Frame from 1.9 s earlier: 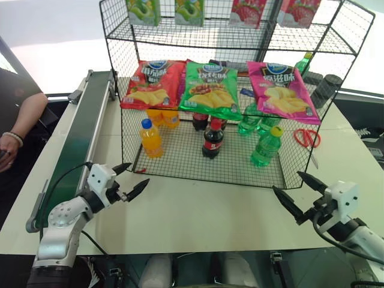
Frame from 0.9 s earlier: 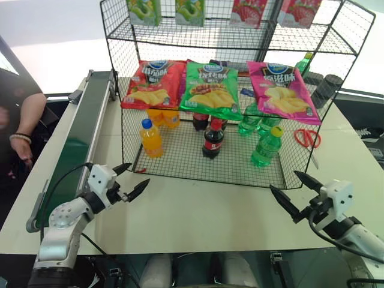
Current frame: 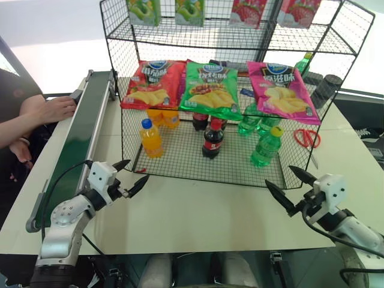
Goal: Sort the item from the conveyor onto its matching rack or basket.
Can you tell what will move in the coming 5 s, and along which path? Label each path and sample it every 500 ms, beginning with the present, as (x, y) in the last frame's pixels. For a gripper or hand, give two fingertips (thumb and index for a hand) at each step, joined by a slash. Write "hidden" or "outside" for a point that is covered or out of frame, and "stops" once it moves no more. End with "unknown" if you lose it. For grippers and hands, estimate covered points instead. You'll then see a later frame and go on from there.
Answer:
green soda bottle with yellow cap: (266, 148) (266, 148) (266, 148) (266, 148) (248, 146) (229, 144) (162, 117) (120, 84) (89, 58) (89, 64) (86, 72)
left gripper: (131, 160)/(150, 175) (130, 160)/(149, 175) (131, 160)/(150, 175) (132, 159)/(151, 175) (132, 159)/(151, 174) (133, 158)/(152, 173) (125, 158)/(145, 171) (85, 156)/(110, 159) (47, 155)/(76, 149) (44, 158)/(74, 150) (44, 159)/(74, 151)
right gripper: (265, 179)/(289, 166) (262, 178)/(286, 163) (260, 178)/(284, 164) (259, 178)/(282, 163) (259, 177)/(282, 163) (259, 177)/(282, 163) (256, 176)/(279, 161) (242, 171)/(263, 155) (222, 169)/(241, 150) (203, 190)/(219, 165) (193, 203)/(207, 176)
hand (bare wrist) on the left: (70, 97)/(76, 101) (70, 100)/(76, 103) (48, 96)/(55, 105) (252, 137)/(266, 140) (242, 131)/(251, 137) (232, 126)/(237, 134) (162, 71)/(165, 83) (117, 50)/(121, 56) (83, 33)/(89, 34) (45, 47)/(55, 40) outside
hand (with bracelet) on the right: (22, 161)/(31, 168) (19, 170)/(28, 176) (25, 160)/(33, 167) outside outside outside (32, 157)/(37, 162) (29, 158)/(35, 165) (26, 157)/(34, 166) (26, 160)/(32, 168) (12, 161)/(19, 170)

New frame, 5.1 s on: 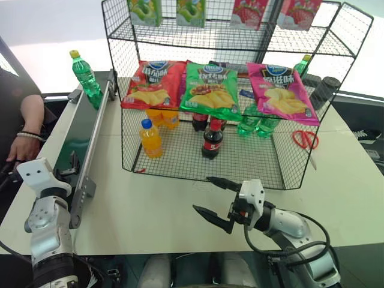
green soda bottle with yellow cap: (85, 74) (81, 85) (76, 97) (69, 111) (63, 127) (55, 144) (76, 156) (139, 163) (197, 169) (206, 172) (228, 159)
left gripper: (44, 159)/(74, 151) (45, 161)/(74, 152) (51, 162)/(81, 154) (49, 160)/(79, 152) (46, 157)/(76, 149) (49, 154)/(74, 147) (80, 155)/(96, 155) (149, 162)/(159, 174) (210, 168)/(214, 190) (216, 171)/(218, 195) (189, 161)/(199, 187)
right gripper: (192, 205)/(206, 178) (192, 210)/(204, 181) (191, 206)/(205, 179) (188, 205)/(200, 176) (186, 205)/(197, 175) (185, 206)/(196, 177) (185, 203)/(196, 173) (185, 193)/(197, 163) (185, 184)/(197, 155) (189, 182)/(207, 158) (212, 164)/(232, 149)
hand (with bracelet) on the right: (8, 161)/(15, 170) (10, 154)/(14, 166) (1, 154)/(0, 167) (1, 153)/(0, 166) (1, 153)/(0, 166) (1, 153)/(0, 166) (1, 153)/(0, 166) (1, 153)/(0, 167) (1, 154)/(0, 167) (1, 153)/(0, 166) (3, 149)/(0, 163)

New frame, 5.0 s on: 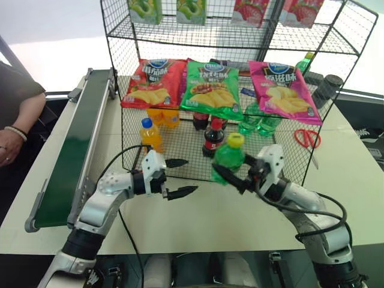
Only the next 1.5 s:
green soda bottle with yellow cap: (228, 159) (262, 155) (263, 147) (263, 146)
left gripper: (189, 161)/(199, 187) (193, 155)/(205, 181) (196, 156)/(209, 183) (197, 155)/(210, 182)
right gripper: (212, 164)/(232, 149) (248, 151)/(273, 146) (247, 142)/(273, 138) (253, 147)/(280, 144)
hand (with bracelet) on the right: (3, 149)/(0, 163) (4, 153)/(1, 167) (2, 148)/(10, 168) (2, 150)/(5, 169)

